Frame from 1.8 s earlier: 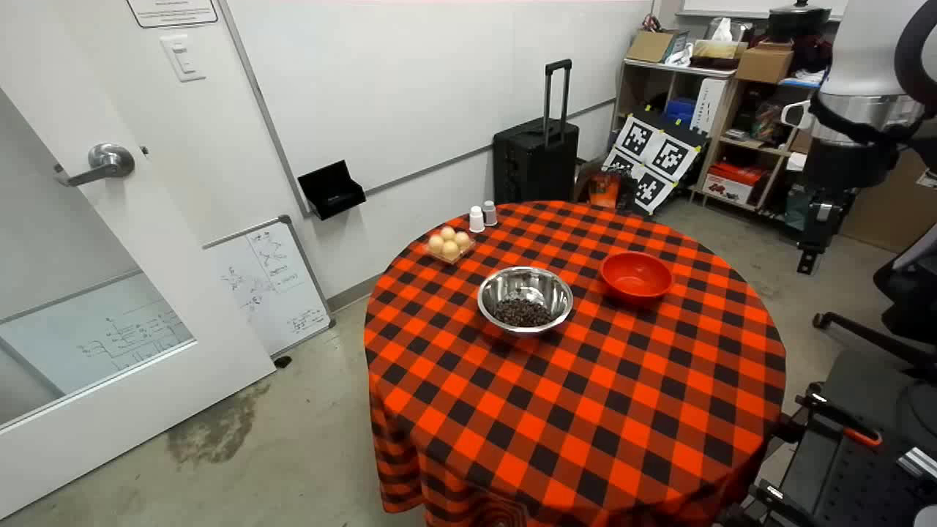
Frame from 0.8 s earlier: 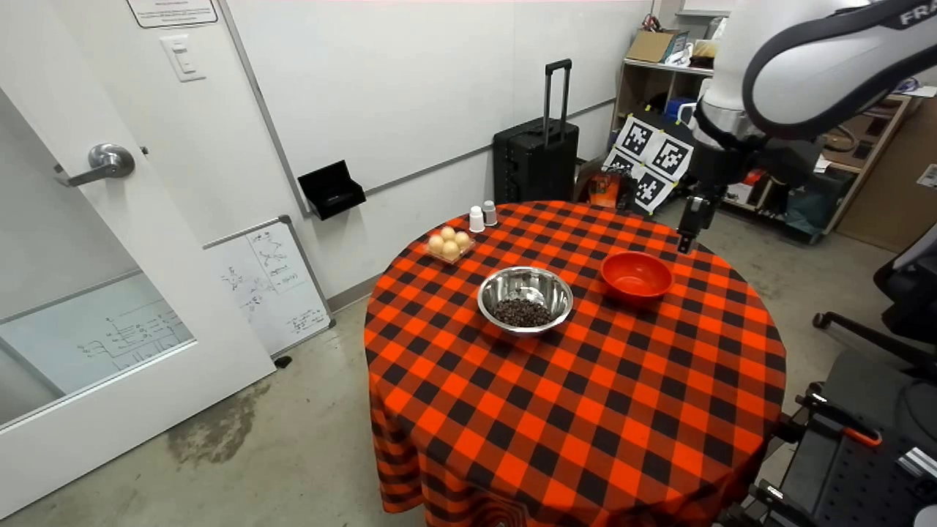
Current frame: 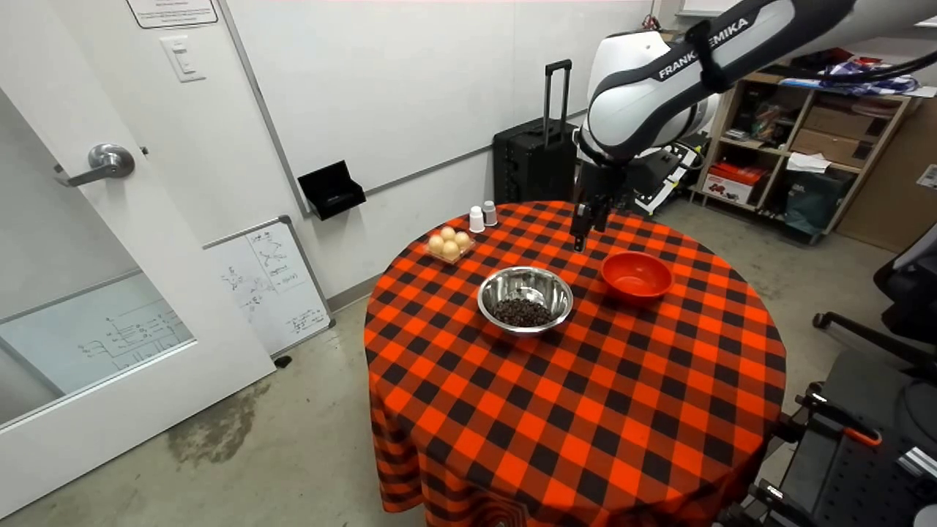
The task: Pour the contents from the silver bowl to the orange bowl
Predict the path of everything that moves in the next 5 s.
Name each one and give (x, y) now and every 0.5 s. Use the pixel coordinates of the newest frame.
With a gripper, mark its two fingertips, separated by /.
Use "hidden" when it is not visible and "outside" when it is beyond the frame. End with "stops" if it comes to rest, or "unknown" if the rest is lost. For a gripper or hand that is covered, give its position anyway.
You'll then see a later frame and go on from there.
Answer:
silver metal bowl: (524, 302) (524, 302) (524, 302) (524, 302) (527, 300) (531, 300) (535, 285) (539, 268) (562, 253) (602, 238) (642, 223)
pile of dark beans: (521, 312) (521, 312) (521, 312) (521, 312) (524, 312) (527, 312) (531, 297) (535, 281) (559, 266) (600, 253) (640, 239)
gripper: (599, 231)/(580, 251) (564, 248)/(543, 266) (559, 267)/(537, 286) (559, 279)/(538, 297) (560, 292)/(550, 300) (556, 292)/(553, 294) (554, 286)/(552, 287) (554, 267)/(553, 268) (594, 237)/(593, 239) (632, 212)/(631, 214) (660, 192)/(659, 194)

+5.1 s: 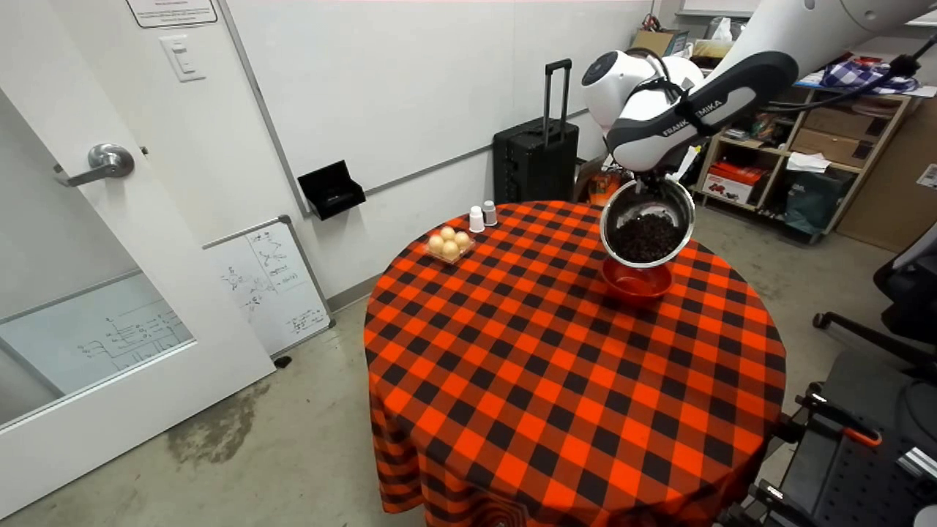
silver metal bowl: (647, 221) (654, 219) (656, 220) (658, 222) (661, 220) (666, 215) (670, 207) (670, 211) (656, 215) (622, 210) (585, 250)
pile of dark beans: (646, 237) (651, 237) (649, 244) (645, 255) (641, 266) (636, 275) stops
gripper: (663, 191)/(662, 193) (671, 184)/(670, 186) (666, 177)/(665, 180) (668, 181)/(667, 184) (673, 175)/(672, 178) (678, 167)/(677, 170) (676, 159)/(675, 162) (679, 155)/(678, 158) (678, 166)/(677, 169) (648, 166)/(647, 169) (582, 216)/(580, 218)

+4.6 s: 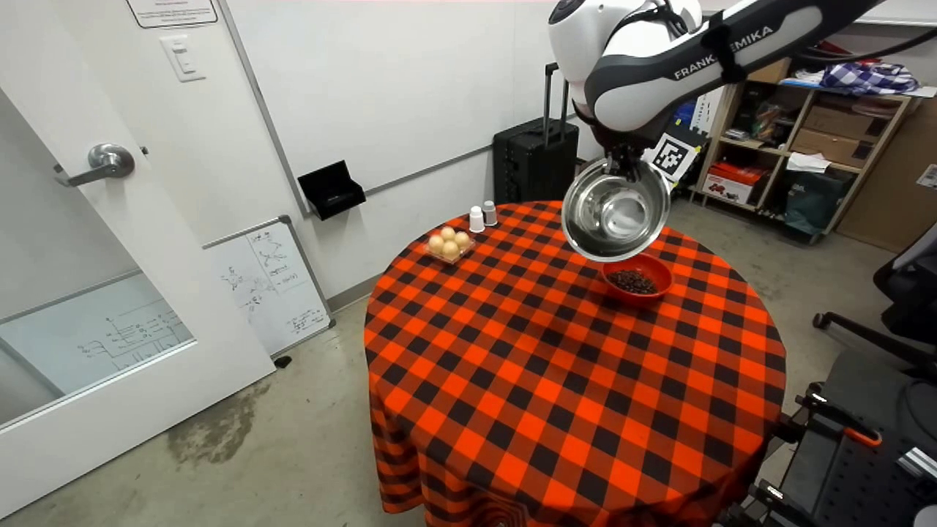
silver metal bowl: (615, 209) (577, 260) (539, 311) (557, 353) (574, 361) (565, 351) stops
gripper: (636, 175)/(635, 178) (569, 227)/(568, 229) (538, 293)/(537, 295) (558, 340)/(558, 341) (591, 348)/(591, 349) (579, 332)/(578, 334) (584, 318)/(575, 327) (600, 267)/(580, 284) (627, 234)/(606, 251) (670, 197)/(648, 213) (686, 190)/(665, 205)

